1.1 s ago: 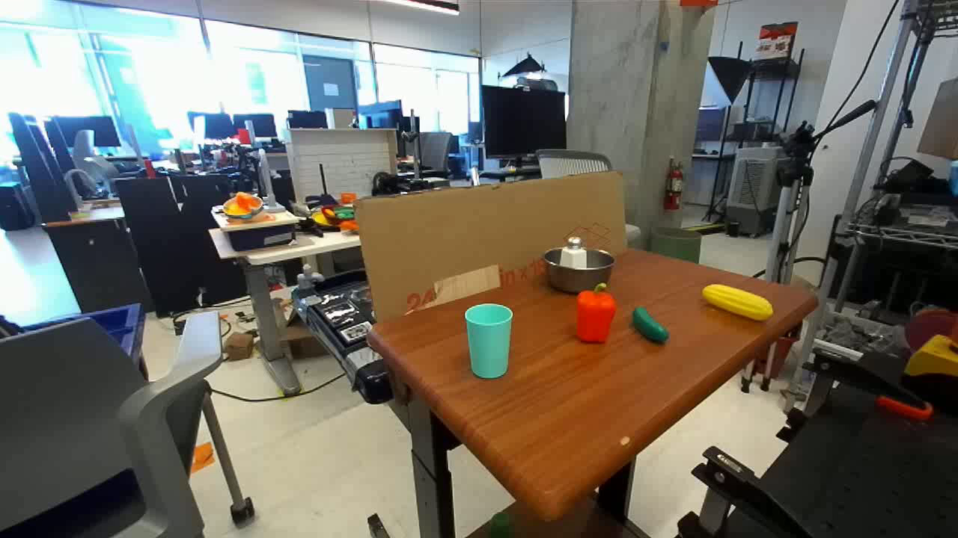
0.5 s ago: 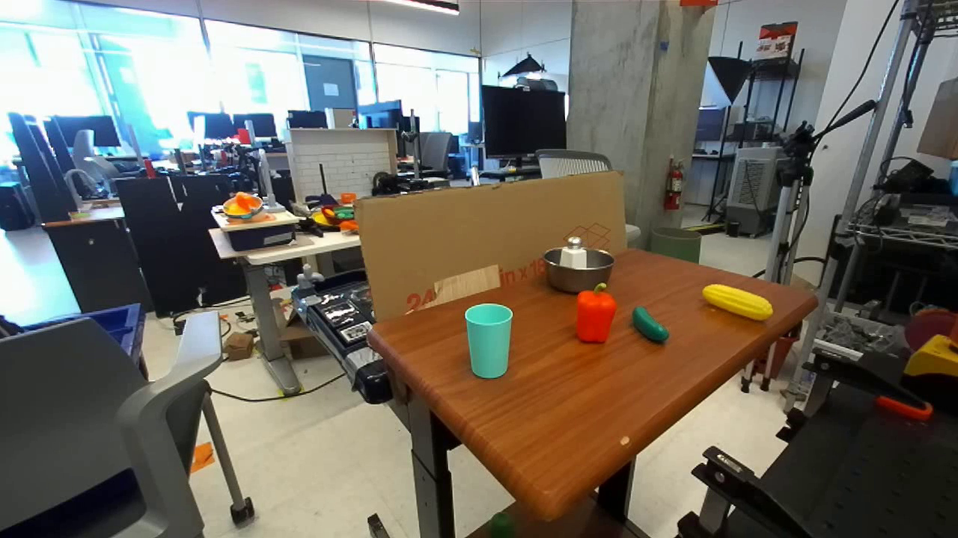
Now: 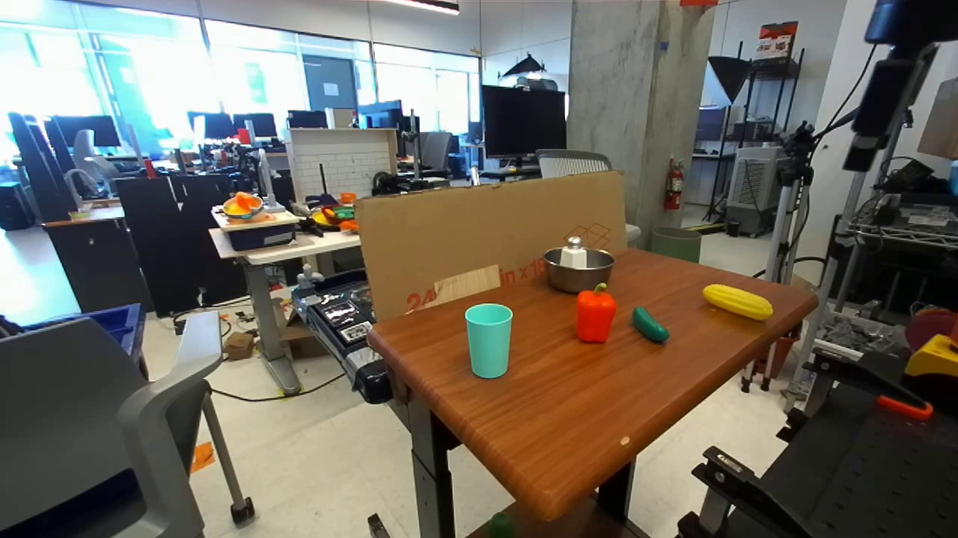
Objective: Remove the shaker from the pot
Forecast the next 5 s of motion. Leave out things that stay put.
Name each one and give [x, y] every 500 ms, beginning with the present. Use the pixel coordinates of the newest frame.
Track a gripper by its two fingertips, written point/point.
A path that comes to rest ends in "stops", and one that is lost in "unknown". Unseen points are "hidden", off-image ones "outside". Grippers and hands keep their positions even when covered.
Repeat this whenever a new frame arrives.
white shaker with silver cap: [573, 260] [573, 260] [573, 260] [573, 260] [573, 260] [567, 242] [561, 224] [607, 140] [726, 172] [757, 208] [774, 244]
gripper: [873, 149]/[856, 170] [722, 176]/[692, 191] [648, 195]/[615, 209] [605, 216]/[571, 229] [591, 238]/[559, 252] [582, 251]/[566, 258] [572, 223]/[560, 227] [617, 125]/[604, 127] [739, 157]/[728, 164] [758, 211]/[746, 216] [781, 248]/[771, 254]

